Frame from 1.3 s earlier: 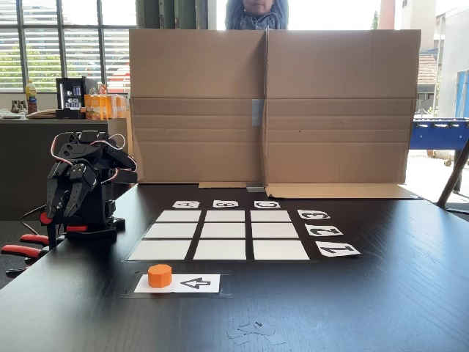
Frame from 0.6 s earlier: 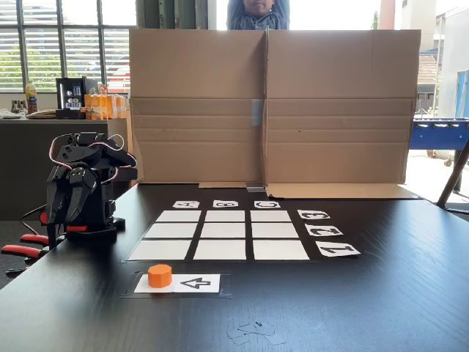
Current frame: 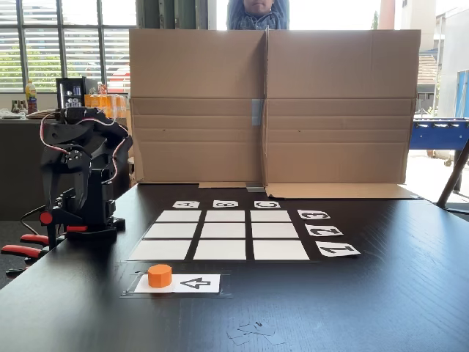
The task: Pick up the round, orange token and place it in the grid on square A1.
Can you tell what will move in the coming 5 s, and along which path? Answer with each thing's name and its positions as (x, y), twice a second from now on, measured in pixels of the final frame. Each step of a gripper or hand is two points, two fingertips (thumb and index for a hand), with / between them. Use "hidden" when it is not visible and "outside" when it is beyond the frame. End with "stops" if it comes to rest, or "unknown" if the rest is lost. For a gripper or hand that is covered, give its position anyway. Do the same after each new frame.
orange token: (160, 276) (160, 276) (160, 276) (160, 276) (160, 276) (160, 276) (160, 276) (157, 276) (152, 277) (151, 275) (152, 253)
black robot gripper: (48, 212)/(78, 210) (80, 219)/(111, 216) (112, 226)/(143, 221) (138, 235)/(171, 229) (141, 254)/(179, 246) (139, 267)/(178, 258) (138, 278)/(178, 268) (138, 282)/(174, 273) (138, 281)/(167, 276) (138, 279)/(166, 274) (139, 257)/(166, 252)

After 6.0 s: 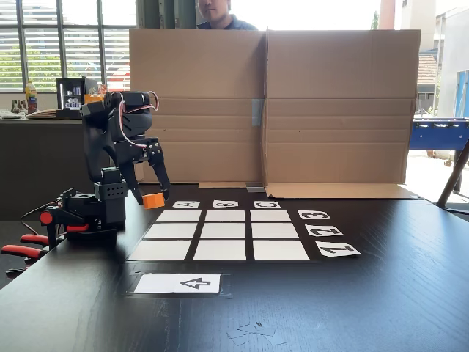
orange token: (153, 201) (150, 209) (149, 222) (151, 234) (154, 242) (157, 243) stops
black robot gripper: (141, 206)/(166, 200) (139, 214)/(162, 208) (138, 227)/(161, 221) (140, 238)/(163, 233) (144, 246)/(166, 240) (146, 248)/(168, 242) (148, 248)/(171, 242) (147, 248)/(173, 241) (147, 247)/(177, 238) (149, 220)/(182, 210) (135, 179)/(170, 169)
human hand on the left: outside outside outside outside (41, 84)/(45, 93) (7, 82)/(15, 90) outside outside outside outside outside
human hand on the right: outside outside (61, 38)/(57, 32) (59, 12)/(54, 10) (61, 68)/(57, 73) outside outside outside outside (63, 99)/(63, 106) (71, 155)/(76, 164)

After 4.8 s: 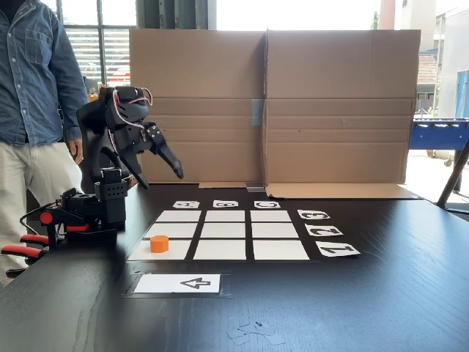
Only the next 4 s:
black robot gripper: (147, 188)/(182, 178) (111, 159)/(148, 150) (43, 193)/(69, 192) (40, 222)/(62, 221) (45, 239)/(59, 239) (45, 245)/(50, 246) stops

